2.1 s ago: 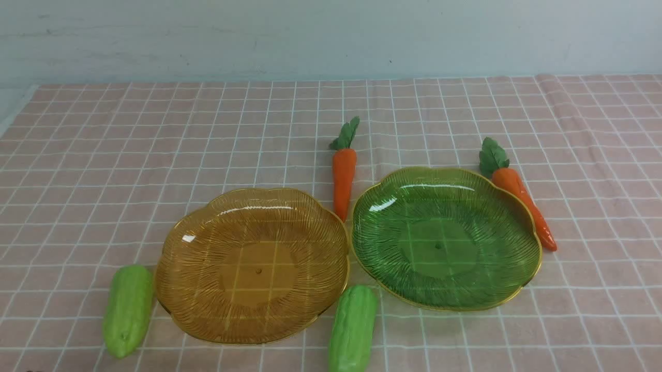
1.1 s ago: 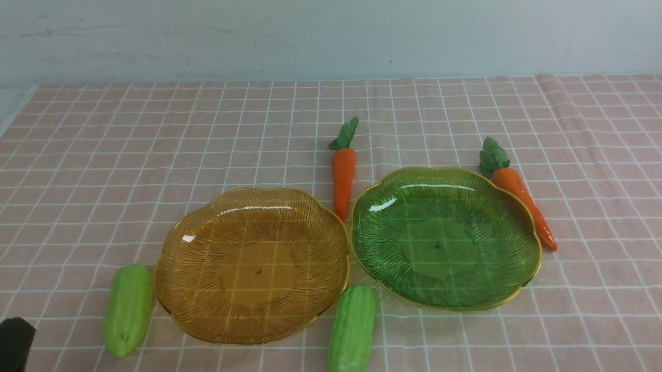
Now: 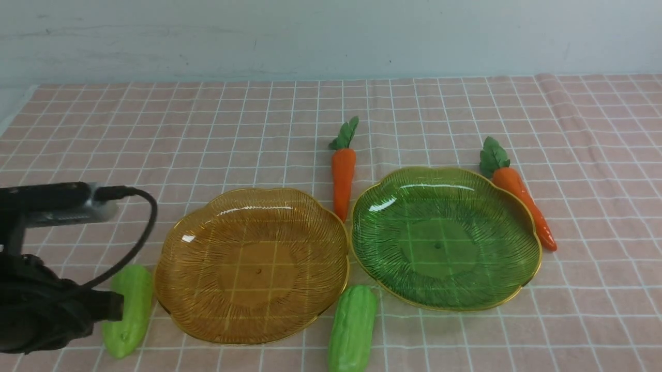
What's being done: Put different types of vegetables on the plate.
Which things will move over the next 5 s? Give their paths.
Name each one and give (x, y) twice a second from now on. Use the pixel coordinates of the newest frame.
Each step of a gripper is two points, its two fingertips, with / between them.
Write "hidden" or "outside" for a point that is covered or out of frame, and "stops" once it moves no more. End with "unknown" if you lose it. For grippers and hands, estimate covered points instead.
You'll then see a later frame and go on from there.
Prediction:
green gourd: (128, 309) (128, 309) (128, 309) (114, 277) (232, 237) (237, 287) stops
green gourd: (353, 330) (353, 330) (353, 330) (353, 330) (353, 330) (353, 330) (353, 330) (354, 330) (356, 331) (338, 288) (276, 238)
robot's left gripper: (63, 309)/(63, 309) (103, 320)/(107, 319) (89, 309)/(146, 306) (93, 322)/(122, 319) (212, 248)/(239, 247) (247, 278)/(279, 273) (339, 324)/(366, 333) (344, 342)/(391, 353) (358, 353)/(384, 359) (268, 232)/(293, 235) (260, 245)/(300, 251)
robot's right gripper: outside outside outside outside outside outside outside outside outside outside (646, 193)/(646, 193)

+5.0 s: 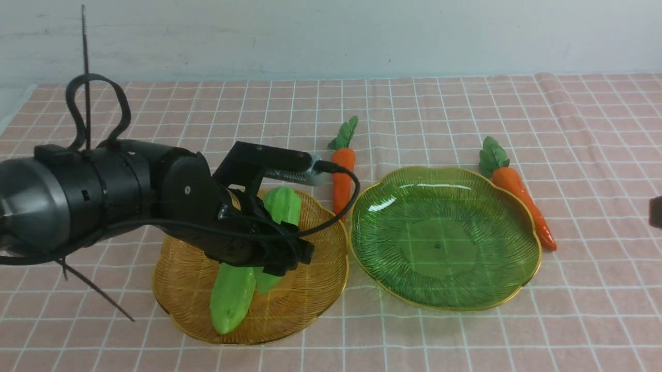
green gourd: (276, 238) (294, 276) (298, 284) stops
orange carrot with leaves: (343, 168) (343, 168) (343, 168) (343, 168) (336, 170) (335, 143) (337, 108) (361, 128) (411, 191) (409, 218) (409, 218)
green translucent plate: (446, 239) (446, 239) (446, 239) (446, 239) (448, 239) (453, 239) (459, 240) stops
robot's left gripper: (260, 245)/(300, 251) (261, 207)/(264, 208) (124, 190)/(124, 190) (13, 207)/(13, 207) (21, 222)/(21, 222) (13, 224)/(13, 224) outside stops
robot's right gripper: (646, 193)/(646, 193) (452, 123)/(454, 123) (331, 156)/(360, 151) (326, 187)/(354, 177) (328, 189)/(341, 184) (319, 115)/(334, 111) (327, 106)/(345, 106) (373, 157)/(392, 153) (399, 208)/(423, 201) (442, 156)/(479, 142) (496, 153)/(533, 152)

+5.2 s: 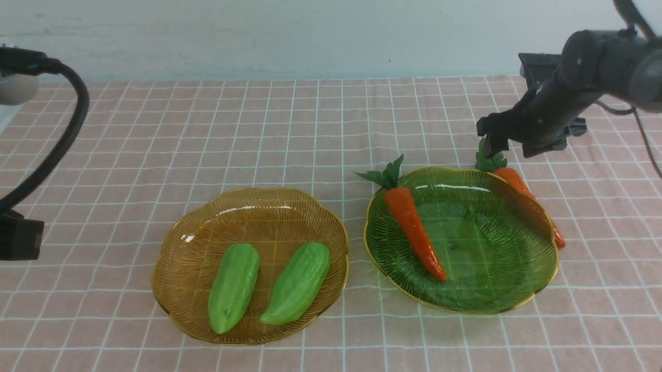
orange carrot with leaves: (518, 192) (567, 165) (595, 150) (539, 187) (484, 225) (461, 240) stops
robot's right gripper: (487, 156)/(522, 156) (491, 176)/(507, 176) (520, 129)/(540, 132) (454, 162)/(493, 163) outside outside outside stops

